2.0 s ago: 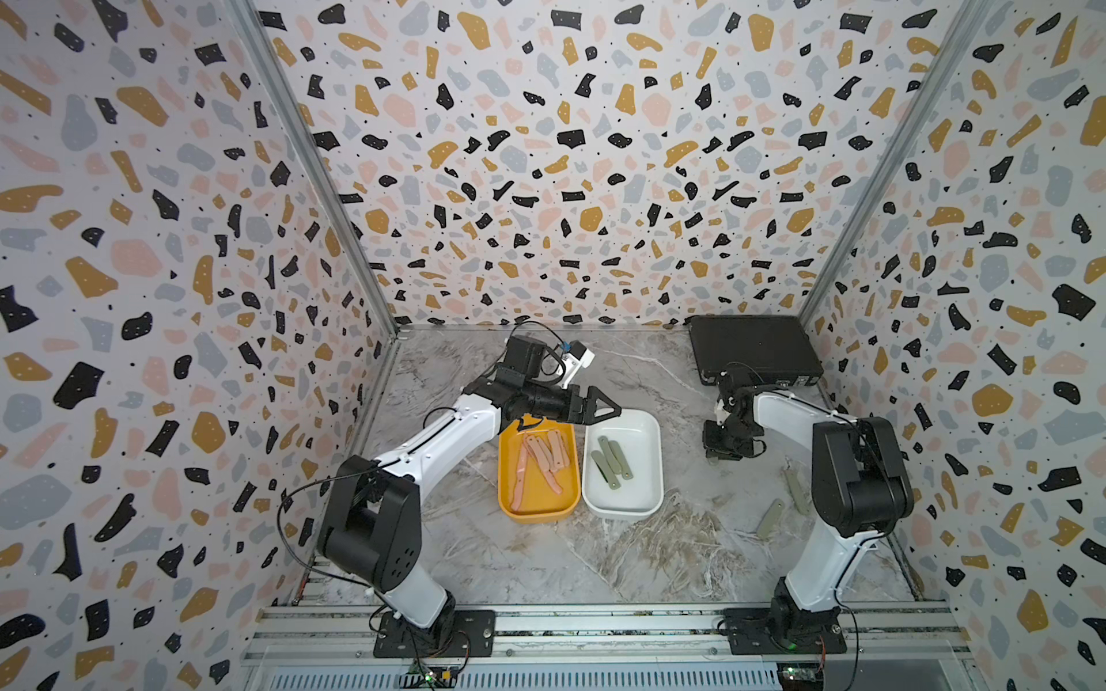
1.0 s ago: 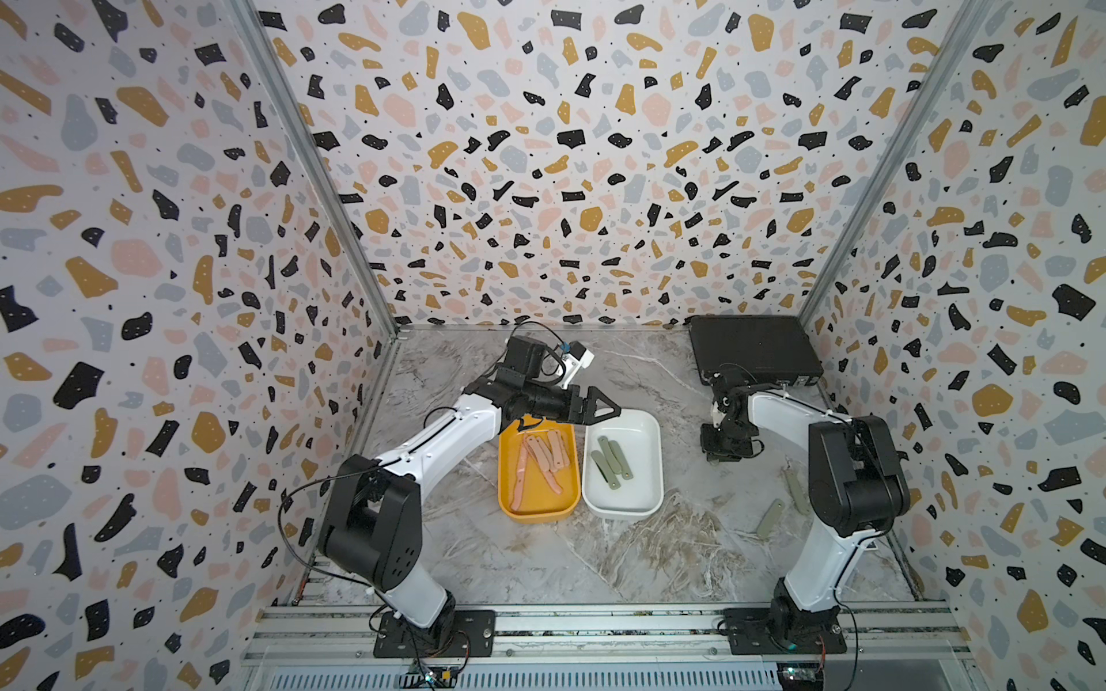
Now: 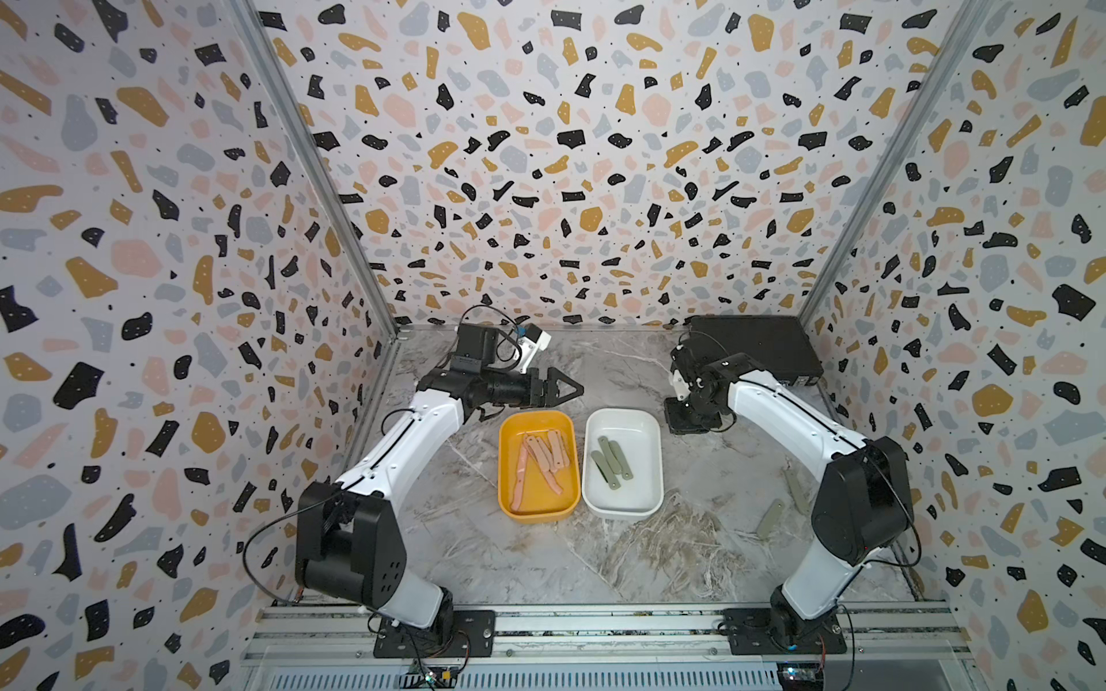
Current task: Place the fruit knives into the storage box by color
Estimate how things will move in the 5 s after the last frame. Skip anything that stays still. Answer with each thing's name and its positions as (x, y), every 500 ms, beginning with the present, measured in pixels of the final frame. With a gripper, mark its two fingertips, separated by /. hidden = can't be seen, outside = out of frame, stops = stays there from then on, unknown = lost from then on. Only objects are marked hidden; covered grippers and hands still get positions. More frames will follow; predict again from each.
green folding fruit knife: (681, 423) (642, 438) (632, 445) stops
green folding fruit knife: (769, 518) (769, 518) (769, 518) (769, 518) (769, 518) (769, 518) (769, 518) (769, 517) (769, 515) (756, 503) (732, 478)
robot's left gripper: (560, 394)/(583, 391) (551, 422)/(573, 421) (552, 429)/(574, 427) (552, 427)/(574, 425) (548, 420)/(573, 419) (569, 382)/(593, 384) (612, 405)/(634, 409) (617, 411)/(640, 415) (615, 410)/(637, 413) (609, 411)/(630, 412) (607, 421)/(629, 420)
robot's right gripper: (671, 430)/(680, 429) (631, 443)/(640, 441) (622, 456)/(630, 455) (617, 462)/(634, 459) (625, 453)/(650, 449) (687, 457)/(718, 459) (741, 482)/(774, 495) (749, 503)/(781, 520) (748, 514)/(771, 528) (737, 504)/(747, 509) (712, 476)/(722, 479)

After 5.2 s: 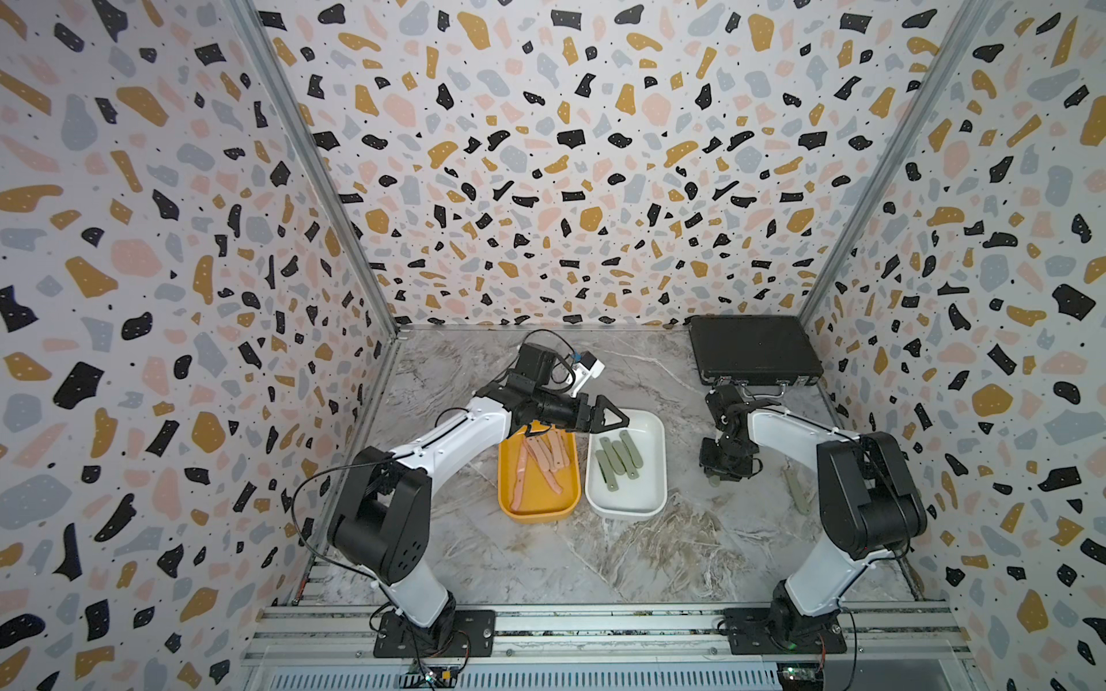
green folding fruit knife: (722, 468) (719, 468) (717, 468) (713, 461) (696, 444) (654, 435) (627, 450) stops
robot's left gripper: (605, 423)/(628, 423) (608, 426)/(632, 429) (607, 426)/(632, 431) (600, 425)/(626, 429) (566, 397)/(591, 396) (553, 406)/(577, 407) (550, 422)/(573, 421) (550, 423)/(572, 422) (549, 423)/(572, 421) (549, 407)/(573, 407) (571, 389)/(595, 389)
robot's right gripper: (709, 475)/(721, 478) (707, 477)/(721, 480) (707, 476)/(718, 478) (710, 477)/(719, 478) (687, 446)/(696, 446) (642, 438)/(652, 437) (623, 456)/(632, 453) (618, 465)/(631, 462) (617, 454)/(643, 448) (641, 449)/(669, 445) (695, 443)/(727, 445)

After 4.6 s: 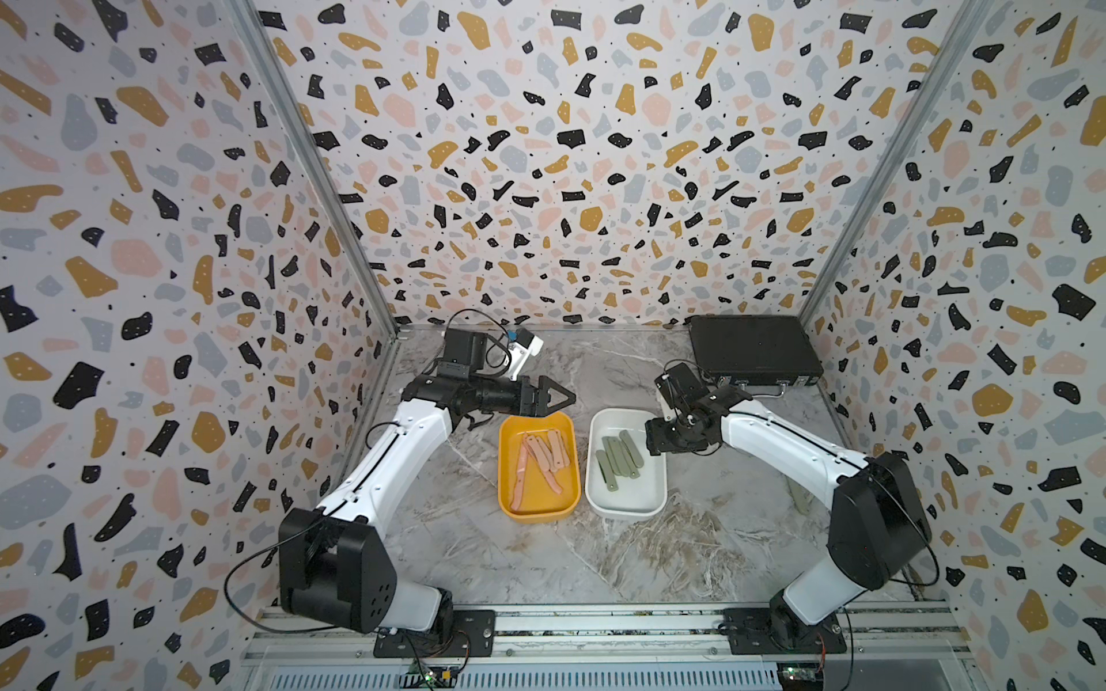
green folding fruit knife: (797, 489) (797, 489) (797, 489) (797, 489) (797, 489) (792, 483) (768, 474) (742, 467) (723, 464) stops
robot's left gripper: (550, 399)/(574, 399) (581, 389)/(605, 390) (614, 393)/(637, 393) (616, 393)/(638, 392) (616, 394)/(638, 392) (616, 394)/(638, 392) (614, 396)/(636, 393) (613, 405)/(636, 401) (611, 429)/(636, 428) stops
robot's right gripper: (649, 445)/(678, 442) (708, 442)/(740, 447) (763, 459)/(795, 476) (779, 471)/(810, 491) (775, 479)/(805, 498) (778, 483)/(794, 493) (762, 480)/(772, 484) (734, 472)/(744, 475) (714, 469)/(723, 471) stops

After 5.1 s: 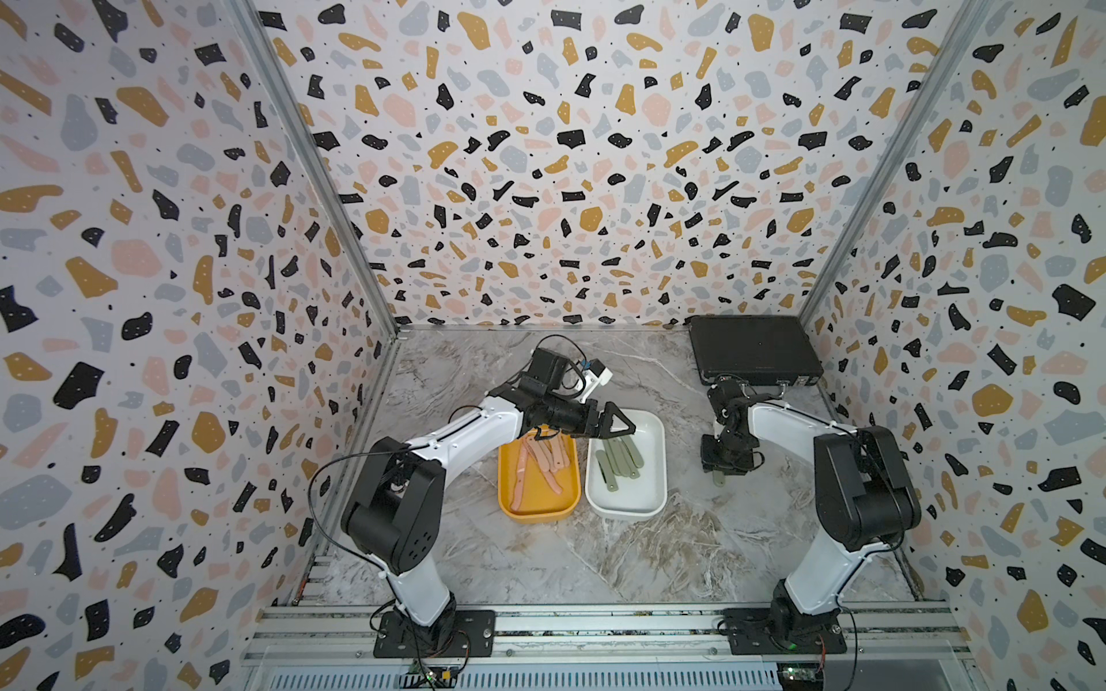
green folding fruit knife: (719, 463) (719, 463) (719, 463) (717, 463) (687, 449) (650, 432) (633, 449) stops
robot's left gripper: (610, 430)/(635, 430) (610, 430)/(635, 430) (610, 430)/(635, 430) (607, 428)/(632, 428) (595, 422)/(620, 420) (559, 408)/(583, 404) (529, 420)/(557, 420) (502, 426)/(534, 426) (480, 433)/(510, 431) (487, 441)/(510, 438) (501, 439)/(519, 437)
robot's right gripper: (706, 470)/(724, 473) (708, 476)/(722, 478) (711, 476)/(721, 478) (713, 481)/(723, 482) (693, 451)/(703, 451) (644, 438)/(653, 436) (627, 454)/(636, 452) (624, 457)/(645, 454) (648, 434)/(671, 431) (652, 457)/(674, 455) (658, 459)/(670, 458)

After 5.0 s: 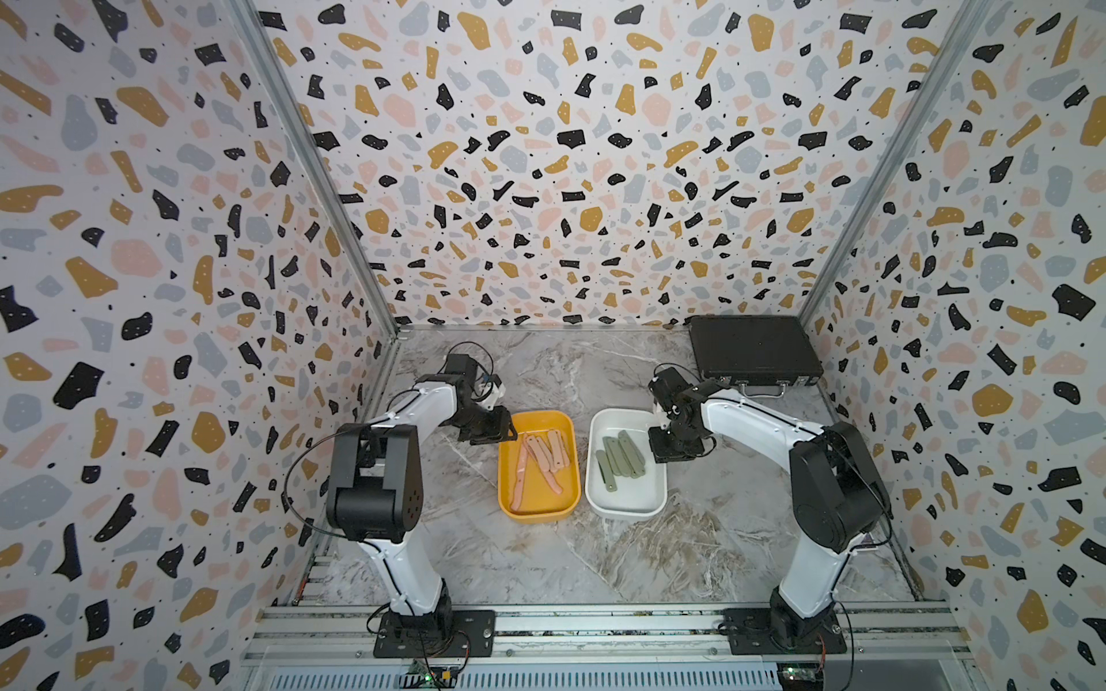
green folding fruit knife: (631, 449) (637, 448) (641, 447) (641, 447) (641, 447) (641, 447) (648, 446) (654, 433) stops
green folding fruit knife: (622, 456) (627, 454) (631, 454) (631, 454) (631, 454) (631, 454) (638, 452) (644, 440) stops
green folding fruit knife: (633, 454) (637, 451) (641, 451) (641, 451) (641, 451) (641, 451) (648, 449) (654, 437) stops
orange storage box: (539, 466) (552, 471) (556, 472) (556, 472) (556, 472) (556, 472) (563, 459) (571, 448) stops
white storage box: (626, 463) (638, 460) (643, 460) (643, 460) (643, 460) (643, 460) (648, 458) (657, 445) stops
robot's left gripper: (500, 440)/(517, 438) (525, 438)/(542, 437) (531, 437)/(549, 436) (529, 436)/(549, 435) (519, 427)/(540, 424) (522, 425)/(542, 422) (522, 424)/(542, 421) (519, 423)/(540, 419) (516, 422)/(537, 418) (521, 428)/(542, 424) (527, 437)/(548, 435)
robot's right gripper: (657, 460)/(671, 458) (665, 447)/(670, 447) (666, 451)/(682, 451) (640, 430)/(666, 426) (599, 441)/(625, 437) (592, 440)/(613, 436) (603, 425)/(616, 423) (609, 414)/(619, 412) (612, 417)/(632, 415) (666, 415)/(692, 415) (682, 446)/(708, 448)

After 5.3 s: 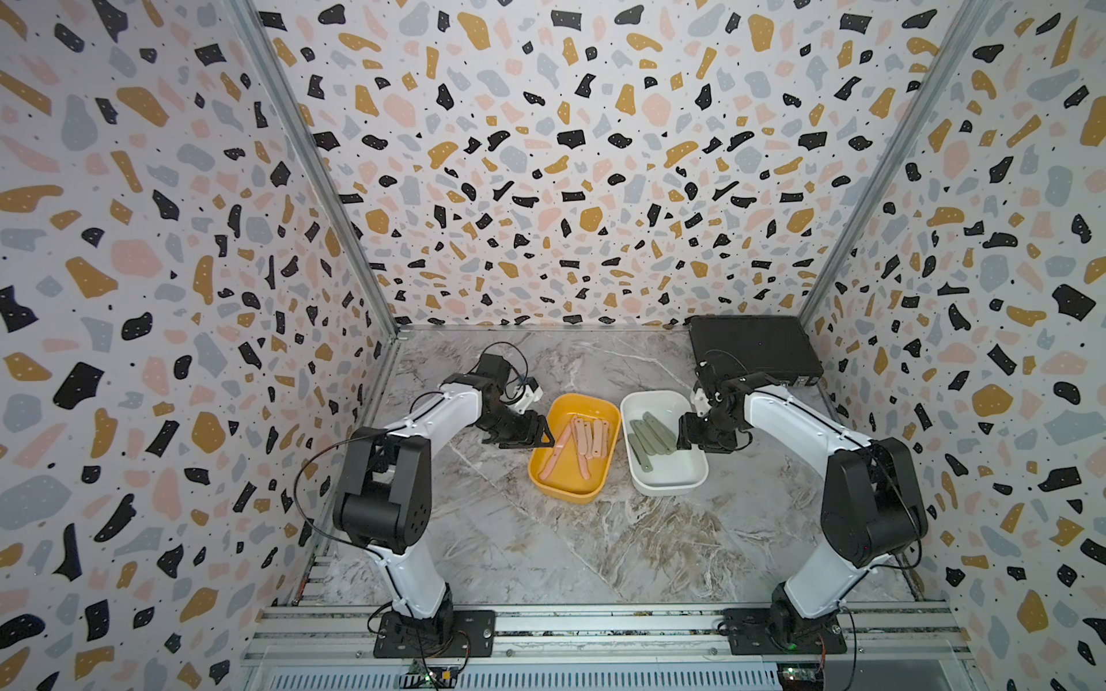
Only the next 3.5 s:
robot's left gripper: (531, 445)/(553, 444) (529, 451)/(552, 450) (526, 454)/(548, 452) (447, 403)/(476, 394) (405, 427)/(445, 410) (409, 447)/(449, 434) (427, 433)/(469, 426) (423, 437)/(466, 429)
robot's right gripper: (678, 446)/(703, 449) (670, 451)/(694, 455) (654, 441)/(679, 443) (675, 417)/(717, 419) (721, 419)/(767, 418) (742, 429)/(789, 432) (746, 439)/(790, 444) (741, 426)/(783, 431)

